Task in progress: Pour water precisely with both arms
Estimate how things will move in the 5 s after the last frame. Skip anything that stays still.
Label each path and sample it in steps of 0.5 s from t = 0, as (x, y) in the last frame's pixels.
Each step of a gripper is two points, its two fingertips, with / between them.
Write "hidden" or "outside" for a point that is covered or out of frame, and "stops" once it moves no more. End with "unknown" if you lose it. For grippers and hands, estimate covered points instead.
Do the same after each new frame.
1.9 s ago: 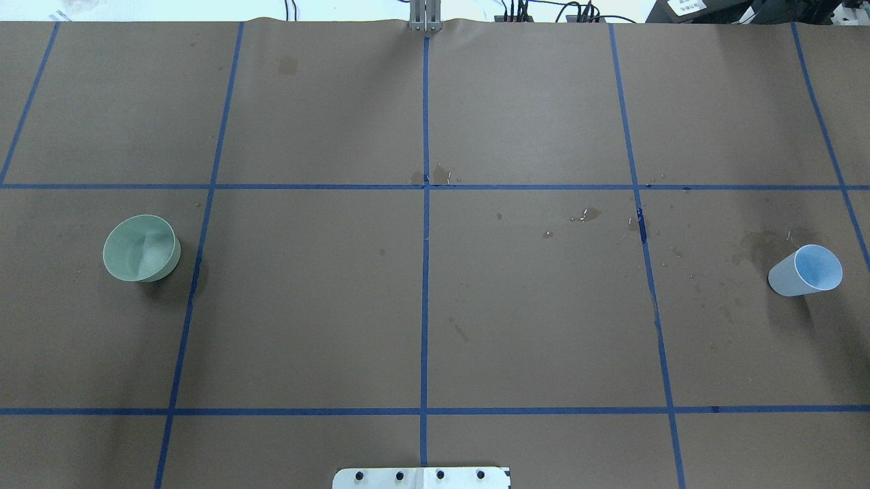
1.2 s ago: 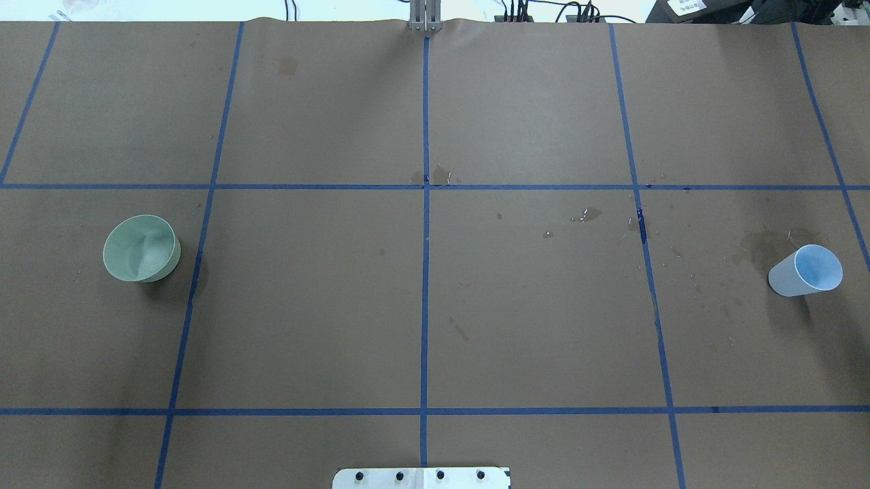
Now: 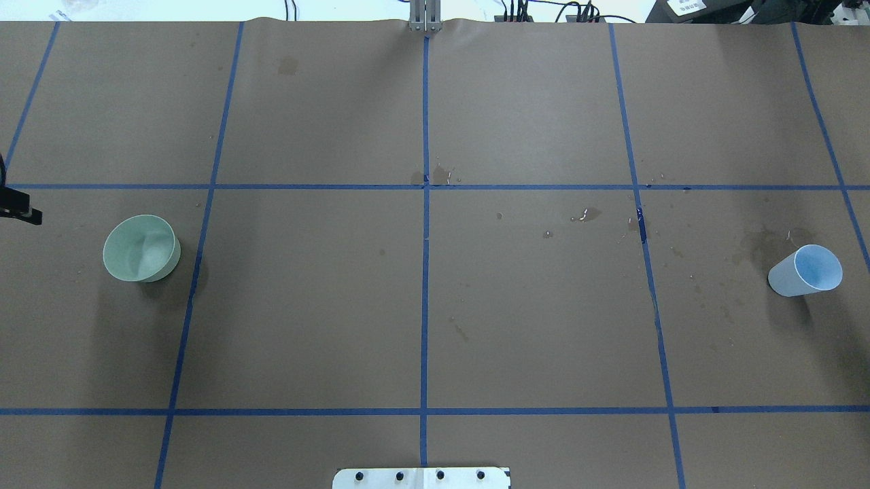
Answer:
pale green bowl: (141, 249) (141, 249) (141, 249) (141, 249) (150, 245) (197, 224) (243, 202) (369, 205) (428, 221) (432, 230) (432, 231)
robot's left gripper: outside/(36, 219) (62, 249)/(110, 238) (80, 256)/(126, 247) (96, 262)/(129, 255) (111, 264)/(123, 262) (125, 266)/(127, 266) (209, 220)/(210, 219) (353, 211)/(355, 210) (400, 237)/(401, 236) (400, 245)/(406, 242) (358, 217)/(406, 196)

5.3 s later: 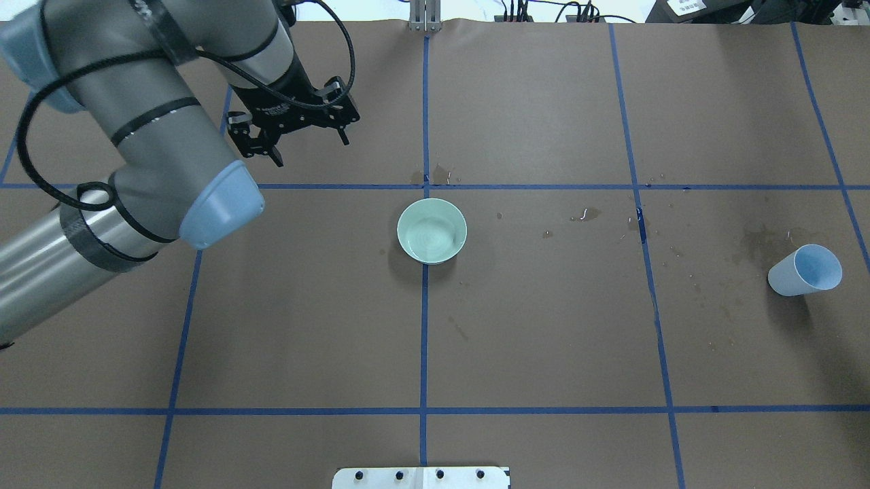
robot's left gripper: (290, 165)/(348, 145) (241, 151)/(304, 134) (229, 157)/(293, 140) (230, 159)/(293, 141) (231, 159)/(294, 142) (231, 159)/(294, 142) (229, 159)/(292, 142) (220, 166)/(283, 149) stops
robot's right gripper: outside outside outside outside (850, 281)/outside (817, 288)/outside (786, 293)/(849, 306) (785, 288)/(846, 300) (786, 282)/(847, 292) (779, 280)/(838, 289) (780, 280)/(840, 289)

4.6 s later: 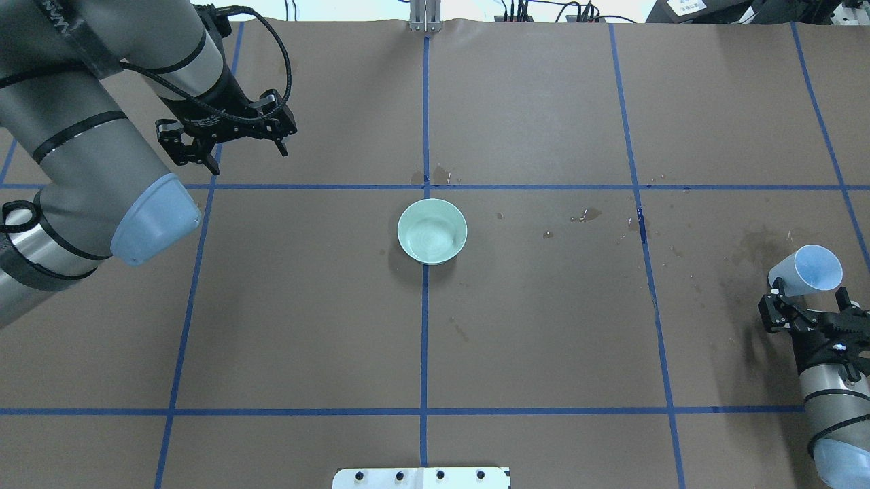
light blue cup: (806, 270) (806, 270) (806, 270) (806, 270) (807, 270) (809, 270) (809, 266) (813, 258) (806, 222) (773, 183) (673, 143)
robot's right gripper: (779, 280)/(838, 289) (780, 280)/(839, 289) (772, 280)/(831, 288) (777, 274)/(836, 283) (779, 267)/(839, 277) (779, 261)/(838, 271) (776, 256)/(835, 267) (784, 248)/(829, 257) (788, 220)/(836, 224) (745, 181)/(791, 175) (638, 136)/(680, 124)

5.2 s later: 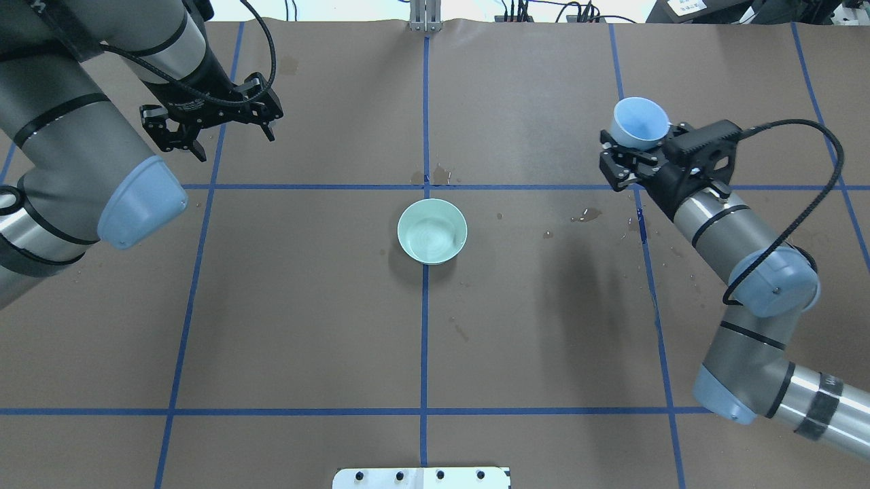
light blue cup: (636, 129) (576, 158) (519, 201) (486, 216) (458, 230) (460, 239) (464, 238) (464, 235) (462, 238) stops
robot's left gripper: (206, 155)/(268, 137) (194, 141)/(257, 122) (136, 123)/(202, 115) (98, 128)/(164, 125) (90, 130)/(156, 127) (87, 134)/(153, 131) (84, 138)/(149, 135) stops
robot's right gripper: (600, 134)/(640, 119) (544, 168)/(577, 148) (488, 217)/(518, 192) (462, 243)/(490, 215) (438, 251)/(465, 222) (446, 260)/(472, 231) (448, 249)/(475, 219) (450, 249)/(476, 218) (448, 251)/(473, 220) (448, 256)/(472, 225) (447, 258)/(470, 225)

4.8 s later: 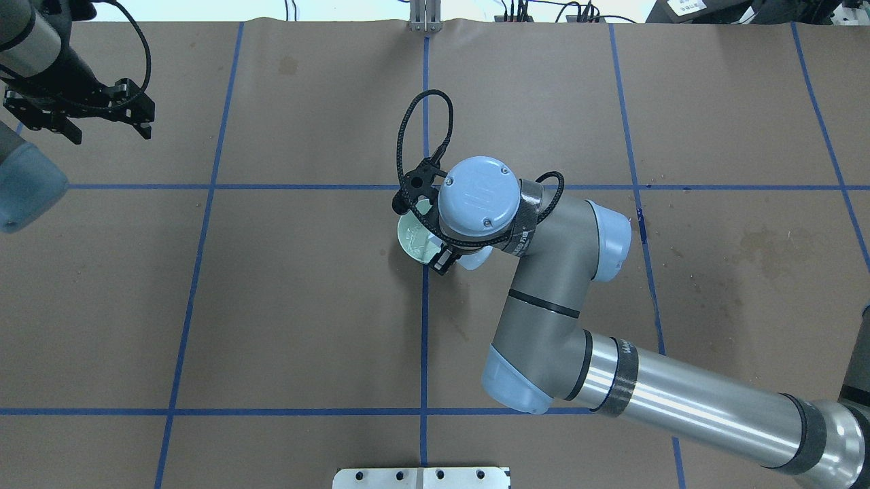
light blue cup: (461, 242) (462, 243) (461, 244) (452, 238) (445, 225) (504, 185) (611, 154) (751, 159) (783, 183) (810, 202) (827, 213)
robot's right gripper: (447, 258)/(470, 226) (453, 260)/(475, 226) (458, 262)/(479, 228) (449, 263)/(470, 229) (435, 245)/(460, 213) (456, 205)/(491, 178) (587, 162)/(633, 148) (736, 160)/(787, 163) (778, 171)/(823, 185) (784, 193)/(826, 209) (803, 202)/(845, 218)

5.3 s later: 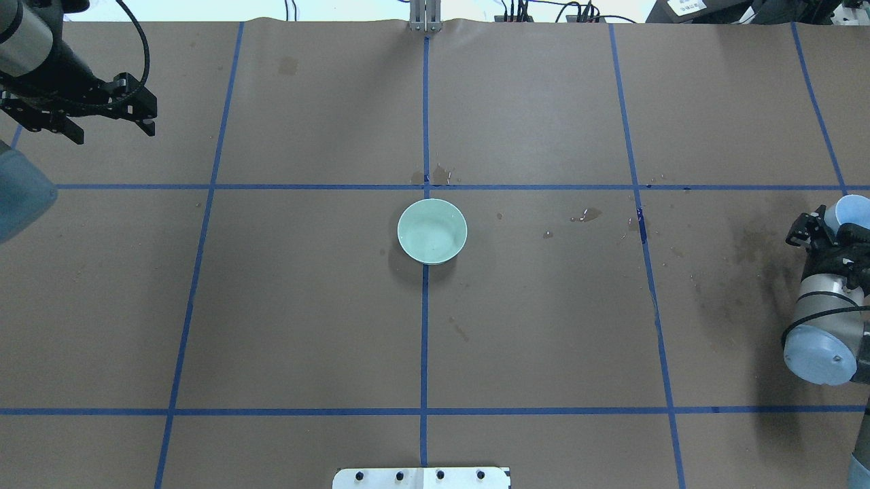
light blue cup: (843, 220) (844, 228) (843, 235) (843, 241) (841, 246) (842, 249) stops
robot's left gripper: (83, 137)/(150, 131) (84, 137)/(151, 130) (84, 137)/(150, 130) (84, 137)/(150, 131) (84, 138)/(150, 131) (84, 138)/(150, 131) (84, 138)/(150, 131) (84, 138)/(150, 131) (83, 138)/(150, 131) (85, 137)/(152, 130) (167, 161)/(228, 148)
robot's right gripper: (823, 209)/(866, 226) (823, 218)/(865, 235) (824, 224)/(865, 241) (824, 227)/(868, 245) (823, 227)/outside (820, 229)/outside (831, 236)/outside (836, 235)/outside (840, 228)/outside (858, 192)/outside (865, 151)/outside

